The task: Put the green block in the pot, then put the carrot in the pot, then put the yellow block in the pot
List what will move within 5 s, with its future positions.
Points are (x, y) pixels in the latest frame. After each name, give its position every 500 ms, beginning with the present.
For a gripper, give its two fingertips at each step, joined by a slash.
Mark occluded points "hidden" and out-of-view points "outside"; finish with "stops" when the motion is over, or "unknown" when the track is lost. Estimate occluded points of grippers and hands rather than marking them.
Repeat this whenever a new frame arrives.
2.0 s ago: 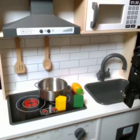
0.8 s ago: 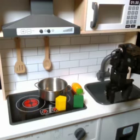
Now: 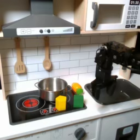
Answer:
gripper: (97, 97)/(108, 93) (91, 96)/(100, 91) (91, 99)/(98, 94) (87, 101)/(93, 94) (85, 104)/(90, 98) (80, 102)/(85, 96) (78, 102)/(83, 95) stops

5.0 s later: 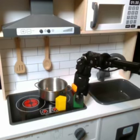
green block: (78, 101) (78, 101) (78, 101) (78, 102) (77, 103) (80, 99) (82, 94) (73, 84) (61, 81) (59, 80) (57, 79)
gripper: (78, 101)/(83, 95) (79, 101)/(83, 94) (78, 104)/(81, 97) (77, 107)/(80, 99) (78, 107)/(80, 102) (79, 105)/(81, 101) (84, 98)/(86, 95) (77, 86)/(78, 83) (63, 85)/(65, 81) (58, 84)/(60, 80) (58, 81)/(60, 77)

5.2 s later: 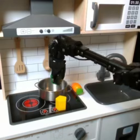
green block: (56, 79) (55, 79) (54, 82) (53, 89) (53, 91) stops
gripper: (57, 81)/(59, 78) (54, 81)/(57, 78) (55, 85)/(58, 81) (58, 83)/(63, 76) (64, 79)/(70, 73) (71, 82)/(78, 77) (77, 89)/(85, 83) (76, 89)/(85, 85) (76, 89)/(85, 84) (76, 89)/(85, 85) (74, 91)/(83, 87)

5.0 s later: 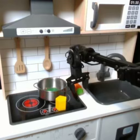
orange toy carrot: (77, 89) (77, 89) (77, 89) (78, 89) (78, 89) (80, 87) (81, 85) (78, 79) (72, 75) (64, 77) (58, 78)
gripper: (74, 91)/(83, 87) (75, 91)/(85, 87) (75, 93)/(85, 90) (75, 92)/(84, 90) (77, 92)/(82, 91) (78, 91)/(83, 90) (79, 89)/(85, 87) (78, 81)/(84, 80) (71, 78)/(77, 77) (64, 81)/(71, 79) (58, 86)/(64, 84)

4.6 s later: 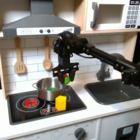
orange toy carrot: (63, 77) (57, 78) (52, 79) (51, 81) (52, 85) (50, 86) (48, 87) (47, 88) stops
gripper: (63, 81)/(69, 79) (56, 86)/(62, 84) (51, 84)/(57, 81) (50, 85)/(55, 83) (51, 89)/(57, 87) (49, 90)/(59, 86) (52, 84)/(63, 80) (57, 86)/(68, 81) (62, 89)/(72, 85) (64, 95)/(74, 91) (63, 99)/(74, 94)

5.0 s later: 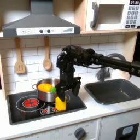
yellow block: (61, 103) (61, 103) (61, 103) (61, 103) (61, 103) (61, 103) (61, 103) (61, 103) (62, 103) (63, 101) (67, 96)
gripper: (63, 99)/(74, 94) (61, 101)/(71, 96) (59, 107)/(70, 101) (58, 107)/(69, 102) (58, 104)/(69, 100) (57, 105)/(68, 101) (56, 104)/(66, 101) (56, 105)/(67, 102) (57, 106)/(66, 103) (59, 105)/(67, 102) (63, 99)/(71, 96)

